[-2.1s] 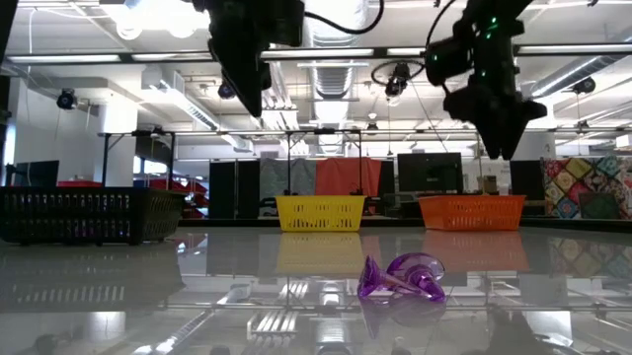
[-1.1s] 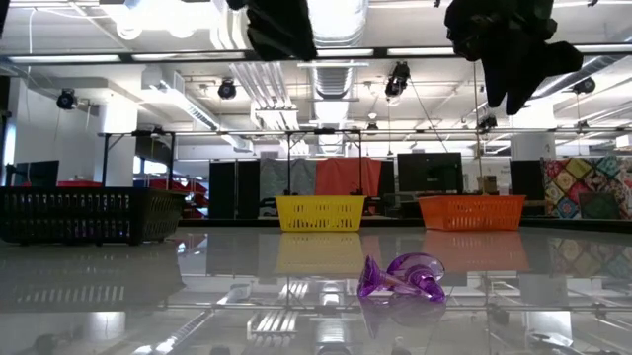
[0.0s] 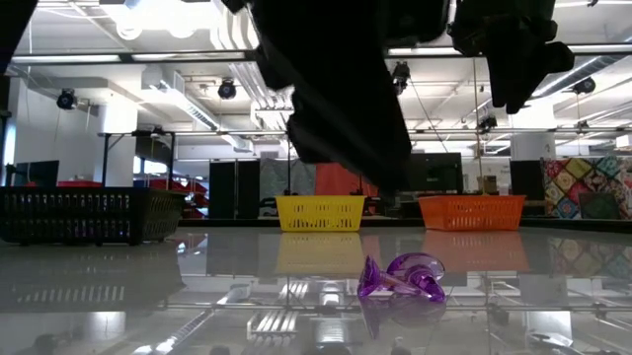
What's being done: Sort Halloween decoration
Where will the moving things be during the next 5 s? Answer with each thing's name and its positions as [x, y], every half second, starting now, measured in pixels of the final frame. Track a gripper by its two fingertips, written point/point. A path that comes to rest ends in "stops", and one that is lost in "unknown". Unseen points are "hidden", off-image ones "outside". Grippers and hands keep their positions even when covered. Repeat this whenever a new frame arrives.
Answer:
translucent purple plastic claw: [417, 273] [424, 276] [431, 278] [436, 280] [436, 281] [429, 280] [332, 224] [179, 131] hidden hidden hidden
translucent purple plastic claw: [385, 279] [384, 280] [383, 280] [382, 281] [382, 281] [382, 281] [349, 277] [294, 271] stops
robot's left gripper: [397, 159]/[399, 134] [418, 209]/[424, 194] [401, 277]/[407, 268] [407, 248]/[416, 234] [419, 258]/[430, 241] [432, 293]/[440, 289] [319, 213]/[319, 213] [183, 134]/[183, 134] [128, 176]/[128, 176] [109, 194]/[105, 195] [124, 186]/[115, 187]
robot's right gripper: [499, 105]/[510, 111] [499, 105]/[509, 111] [500, 104]/[509, 111] [501, 105]/[509, 111] [501, 105]/[509, 111] [501, 105]/[509, 112] [513, 108]/[521, 113] [526, 106]/[529, 112] [515, 106]/[518, 112] [546, 90]/[557, 99] outside

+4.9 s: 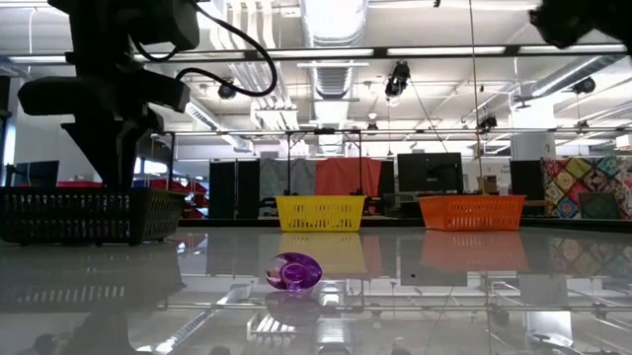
robot's left gripper: [123, 186]/[114, 188] [125, 186]/[116, 187] [144, 169]/[136, 169] [148, 165]/[141, 164] [141, 165]/[137, 163] [137, 166]/[134, 162] [137, 165]/[134, 162] [133, 165]/[130, 161] [131, 165]/[127, 161] [125, 157]/[119, 150] [139, 118]/[135, 109]

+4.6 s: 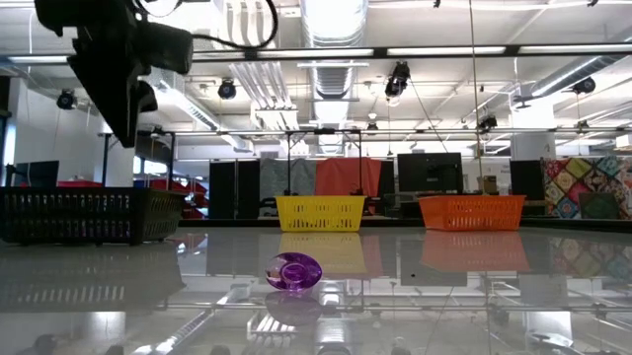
small purple decoration: hidden [614, 148] [357, 102] [268, 94] [205, 120] hidden hidden hidden hidden hidden hidden
robot's left gripper: [127, 149]/[121, 141] [143, 114]/[139, 106] [157, 107]/[153, 101] [168, 88]/[165, 84] [168, 86]/[166, 82] [168, 87]/[167, 82] [155, 91]/[153, 86] [148, 95]/[141, 88] [167, 102]/[152, 92] [176, 160]/[152, 150] [219, 175]/[189, 164]
robot's right gripper: outside [616, 144]/[616, 145] [354, 101]/[354, 102] [265, 89]/[266, 89] [194, 115]/[194, 116] [137, 138]/[138, 139] [161, 141]/[175, 156] [337, 106]/[346, 111] [367, 24]/[379, 32] [375, 10]/[385, 18] [375, 10]/[385, 18]

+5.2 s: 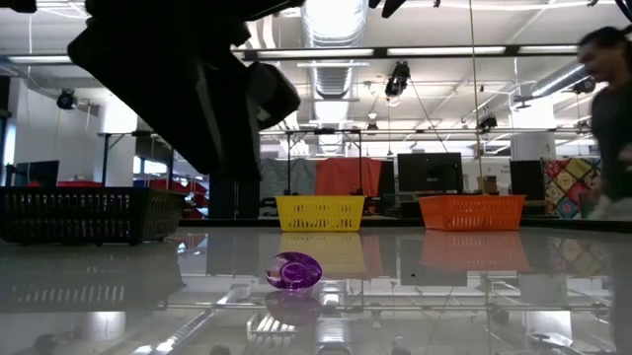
translucent purple plastic claw: [294, 271] [295, 271] [301, 269] [265, 234] [174, 163] [144, 156] [132, 157] hidden hidden hidden hidden
robot's left gripper: [242, 176]/[210, 163] [286, 246]/[257, 240] [285, 295]/[266, 297] [241, 248]/[240, 248] [164, 165]/[164, 165] [122, 159]/[122, 159] [119, 164]/[116, 161] [139, 121]/[137, 117] [150, 57]/[150, 51] [138, 31]/[138, 24] [140, 27]/[140, 19]
robot's right gripper: [375, 9]/[385, 18] [376, 6]/[386, 15] [377, 4]/[386, 13] [378, 1]/[387, 11] outside outside outside outside outside outside outside

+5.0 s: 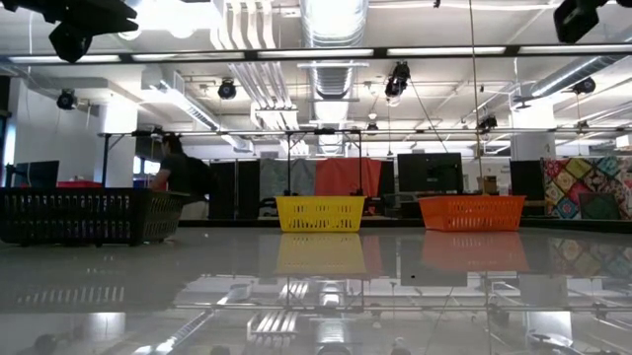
robot's left gripper: [140, 27]/[139, 19] [141, 31]/[141, 23] [143, 52]/[144, 44] [145, 49]/[146, 41] [145, 48]/[146, 40] [170, 40]/[169, 32] [172, 67]/[170, 58] [163, 107]/[161, 99] [135, 75]/[126, 65] stops
robot's right gripper: outside [546, 24]/[528, 43] [558, 61]/[535, 77] [560, 82]/[536, 96] [559, 95]/[537, 110] stops

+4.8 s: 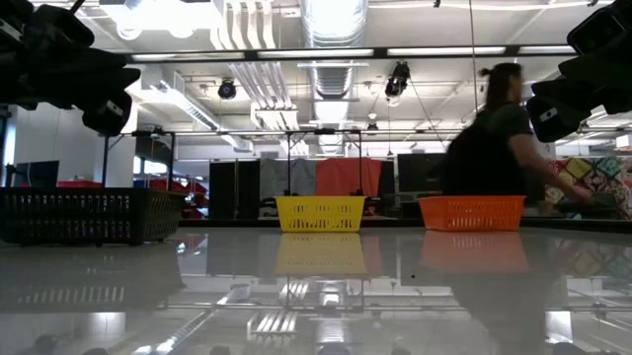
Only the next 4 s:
robot's right gripper: [559, 96]/[537, 111] [560, 70]/[537, 87] [560, 64]/[537, 81] [559, 71]/[537, 88] stops

